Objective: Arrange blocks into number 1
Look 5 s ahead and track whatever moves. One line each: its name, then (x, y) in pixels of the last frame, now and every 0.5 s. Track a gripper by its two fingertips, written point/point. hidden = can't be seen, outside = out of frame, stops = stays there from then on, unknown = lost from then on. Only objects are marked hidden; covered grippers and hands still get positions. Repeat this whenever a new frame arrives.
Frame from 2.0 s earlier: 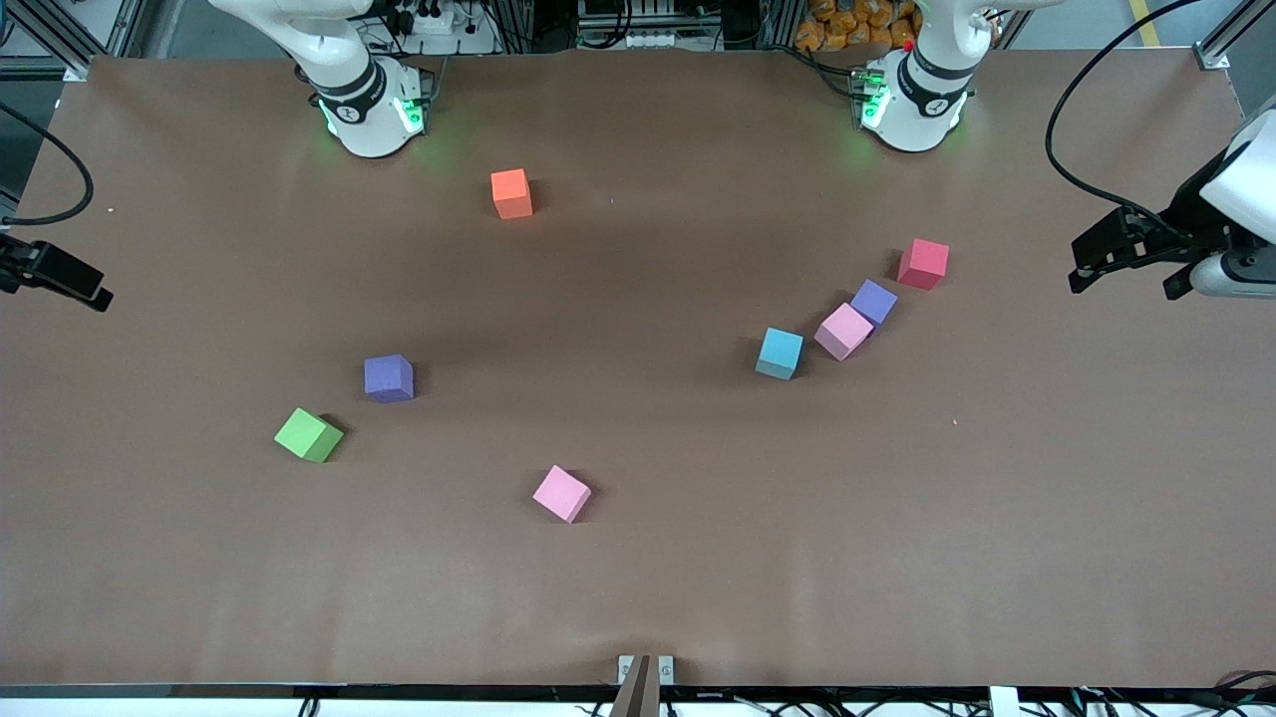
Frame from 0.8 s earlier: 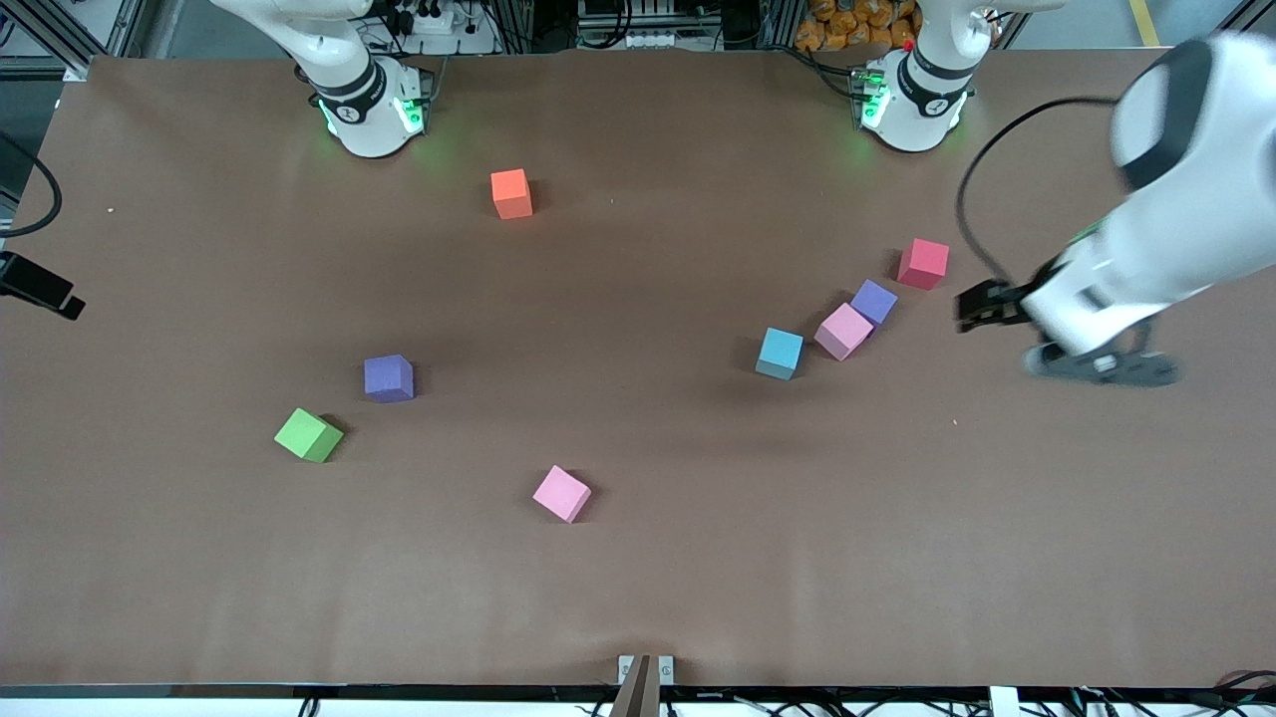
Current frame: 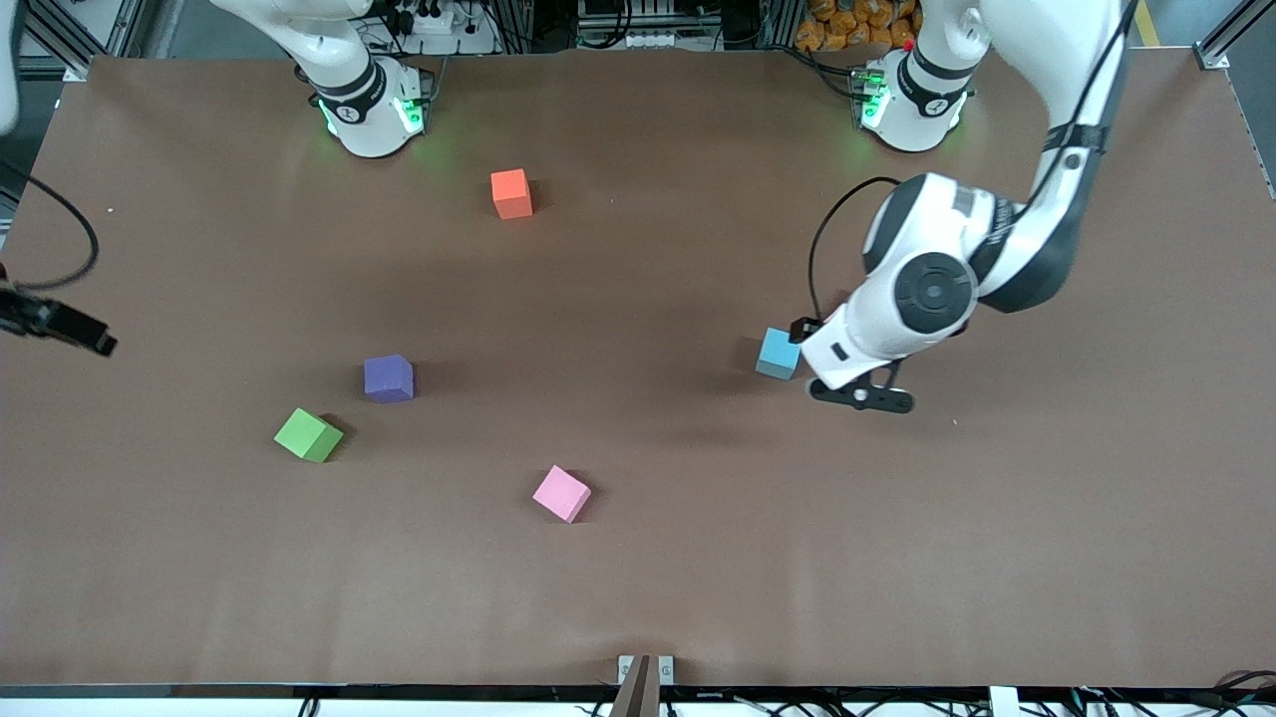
cyan block: (780, 353) (780, 353) hidden hidden hidden hidden hidden (620, 233) (607, 225) stops
robot's left gripper: (804, 344)/(864, 354) (768, 343)/(822, 356) (756, 340)/(806, 355) (766, 344)/(798, 354) (766, 351)/(798, 358) (735, 340)/(766, 341) (663, 282)/(693, 280) (604, 226)/(633, 223) (586, 216)/(613, 213) stops
robot's right gripper: (33, 334)/(109, 353) (115, 416)/(186, 430) (224, 414)/(288, 419) (283, 397)/(342, 397) (313, 393)/(368, 390) (335, 395)/(388, 391) (342, 388)/(393, 384) (357, 380)/(408, 376) (363, 378)/(411, 375) (371, 380)/(402, 378) (345, 369)/(379, 372)

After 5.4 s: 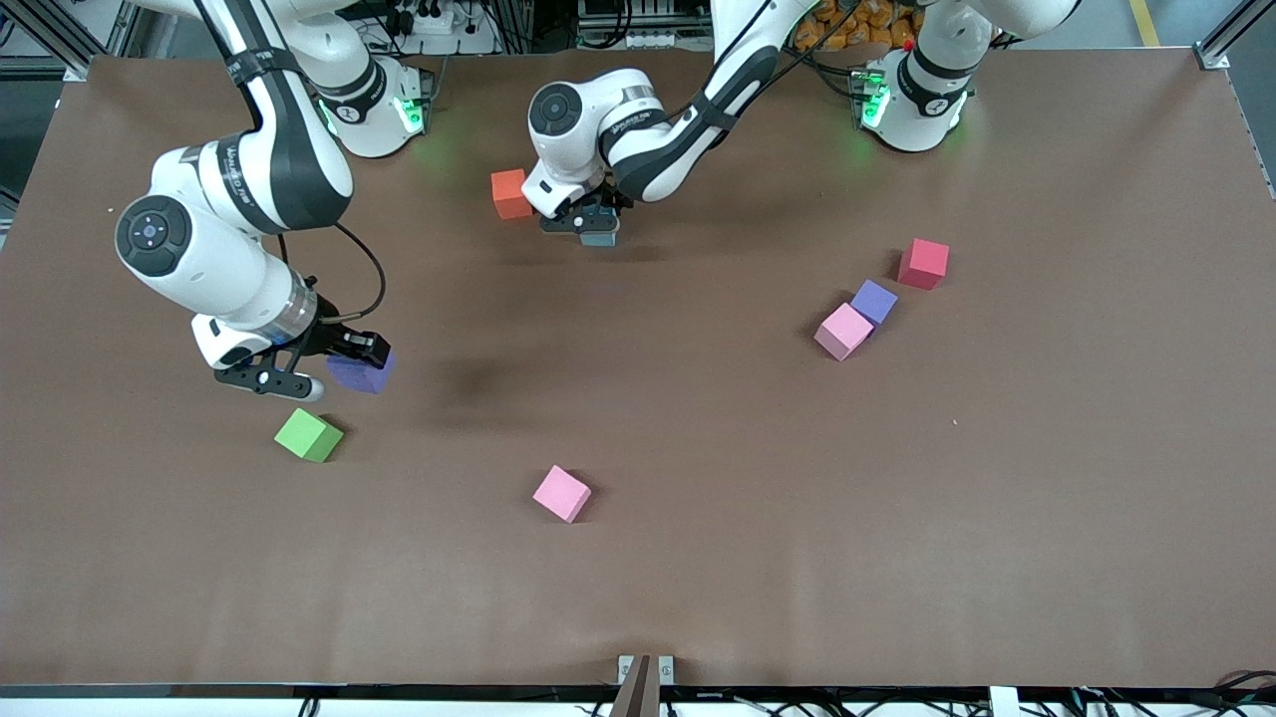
purple block: (361, 366) (406, 354) (509, 324) (549, 293) (584, 262) (595, 252) stops
robot's left gripper: (567, 210)/(614, 209) (604, 252)/(658, 240) (729, 325)/(779, 298) (795, 355)/(849, 340) (791, 330)/(845, 345) (797, 320)/(845, 347) (813, 324)/(859, 352) (813, 318)/(857, 346) (820, 314)/(864, 341) (821, 316)/(860, 340) (822, 323)/(853, 338)
robot's right gripper: (346, 356)/(380, 362) (384, 343)/(418, 351) (497, 314)/(531, 317) (567, 272)/(599, 272) (582, 258)/(613, 258) (580, 253)/(609, 253) (577, 248)/(616, 247) (534, 275)/(586, 281) (459, 282)/(512, 280) (464, 238)/(515, 228) (487, 209)/(535, 199)

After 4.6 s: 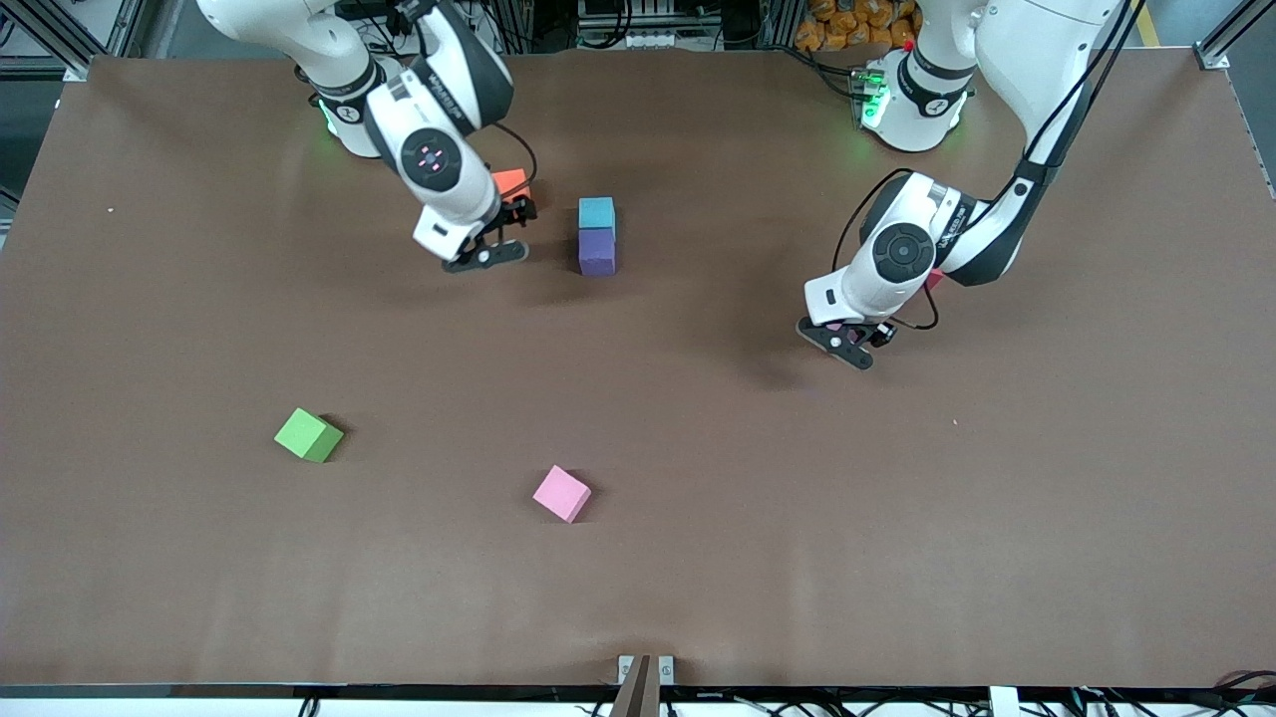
pink block: (843, 333) (838, 332) (763, 320) (700, 275) (652, 191) (620, 157) (602, 172) (595, 183) stops
orange block: (512, 193) (512, 193) (512, 193) (512, 193) (510, 196) (508, 198) (507, 199) (500, 206) (490, 217) (474, 240) (470, 270)
robot's left gripper: (822, 317)/(858, 339) (819, 324)/(850, 338) (740, 321)/(776, 326) (679, 275)/(713, 274) (627, 173)/(660, 170) (595, 129)/(626, 129) (573, 161)/(604, 159) (573, 175)/(604, 173) (578, 184)/(610, 183) (581, 186)/(613, 186) (574, 186)/(620, 186)
robot's right gripper: (468, 233)/(519, 223) (489, 207)/(537, 197) (488, 203)/(535, 193) (483, 201)/(530, 192) (482, 203)/(524, 196) (488, 206)/(520, 201) (489, 206)/(519, 201) (483, 214)/(513, 210) (471, 224)/(501, 223) (455, 247)/(486, 246) (433, 274)/(466, 274)

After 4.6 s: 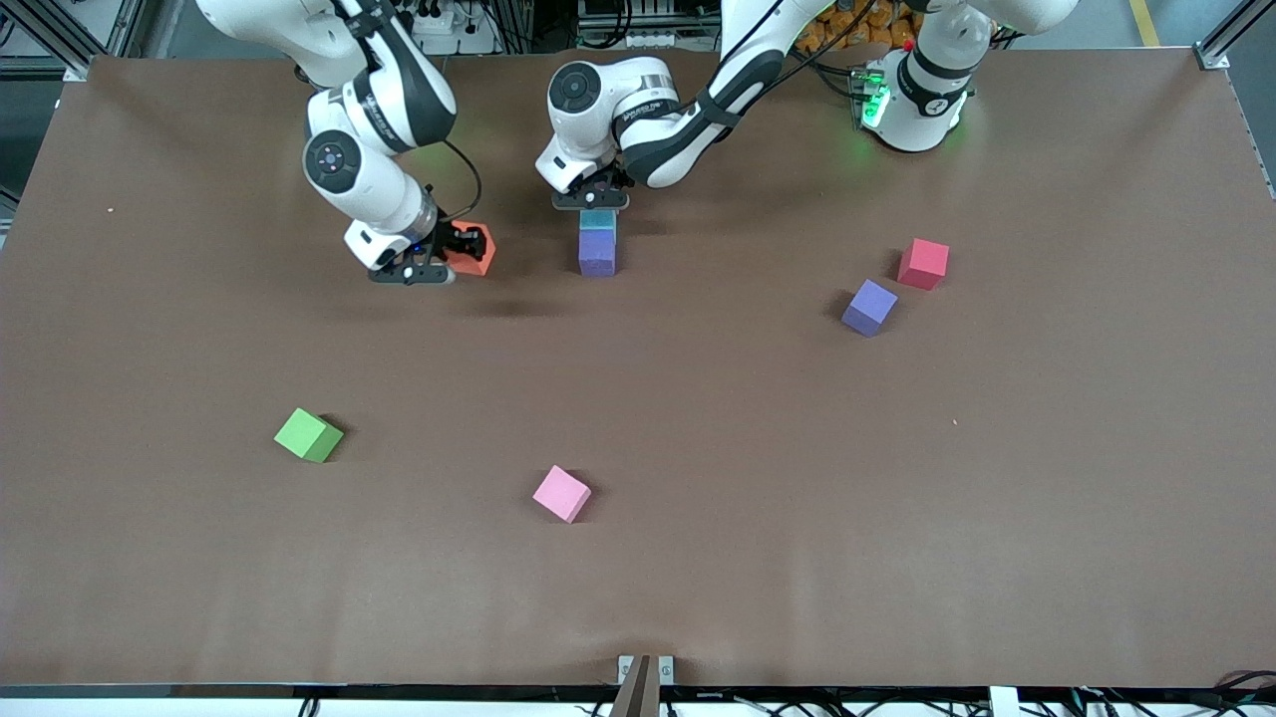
orange block: (469, 249) (471, 278) (474, 308) (514, 318) (566, 304) (584, 299) (591, 293) stops
robot's left gripper: (580, 188)/(615, 188) (575, 184)/(621, 184) (575, 176)/(624, 173) (639, 261)/(691, 244) (733, 314)/(784, 296) (818, 321)/(871, 305) (852, 312)/(906, 303) (851, 302)/(905, 313) (827, 288)/(874, 312) (842, 299)/(890, 323) (849, 303)/(897, 327)
robot's right gripper: (446, 256)/(477, 256) (434, 281)/(467, 280) (447, 316)/(481, 315) (490, 323)/(525, 321) (544, 313)/(578, 310) (566, 311)/(599, 307) (571, 307)/(604, 302) (576, 301)/(609, 296) (578, 296)/(614, 291) (569, 296)/(619, 289) (472, 330)/(530, 331)

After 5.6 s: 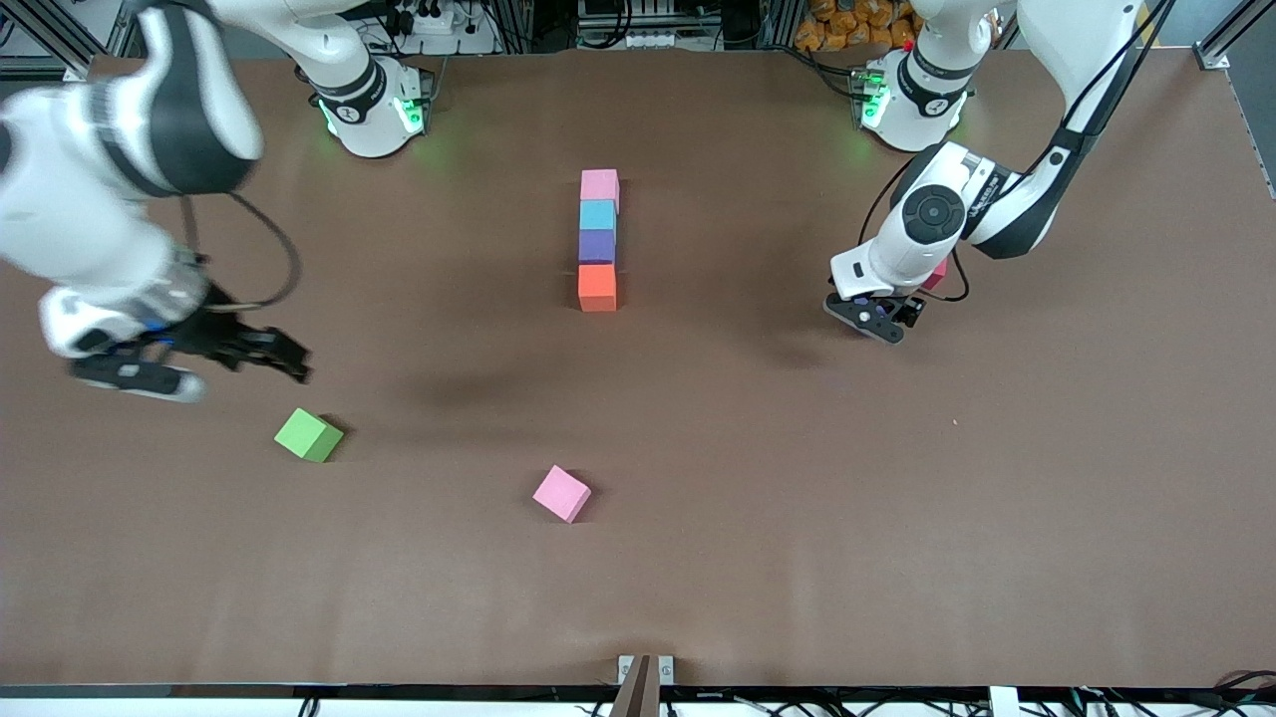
purple block: (869, 309) (869, 309) (869, 310) (847, 317) (810, 329) (786, 337) hidden (632, 335) (619, 332) (608, 325) (606, 325)
robot's left gripper: (843, 297)/(889, 321) (841, 292)/(886, 316) (850, 293)/(895, 316) (859, 301)/(889, 315) (819, 319)/(851, 327) (728, 328)/(761, 330) (644, 329)/(676, 326) (608, 321)/(639, 318) (598, 322)/(629, 319) (589, 312)/(619, 310) (584, 317)/(615, 314)
robot's right gripper: (241, 365)/(304, 377) (95, 305)/(171, 310) (52, 254)/(134, 260) (28, 248)/(111, 256) (37, 246)/(121, 253) (53, 235)/(137, 240) (64, 220)/(146, 225) stops

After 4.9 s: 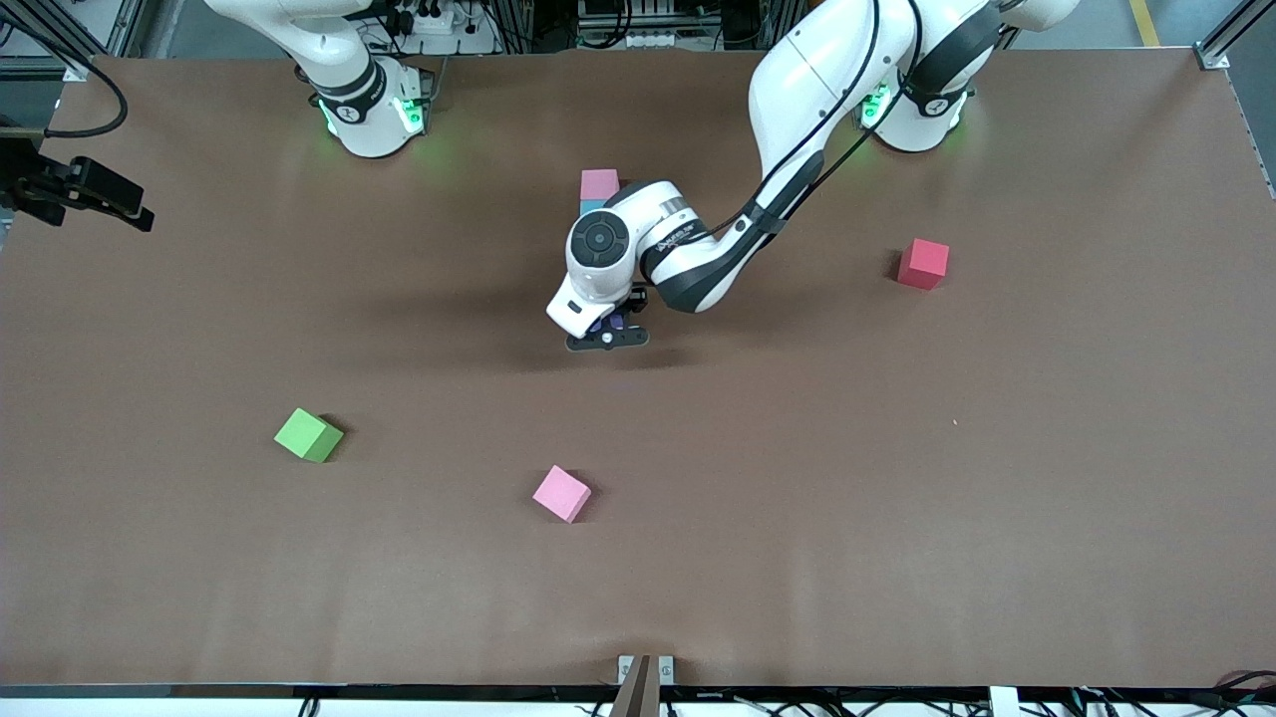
robot's left gripper: (585, 316)/(616, 313) (581, 319)/(612, 315) (577, 312)/(608, 309) (566, 306)/(613, 303) (566, 304)/(617, 299) (597, 321)/(652, 310) (757, 414)/(810, 382) (920, 450)/(971, 410) (928, 366)/(990, 340) (939, 316)/(1005, 299) (1022, 299)/(1095, 286)

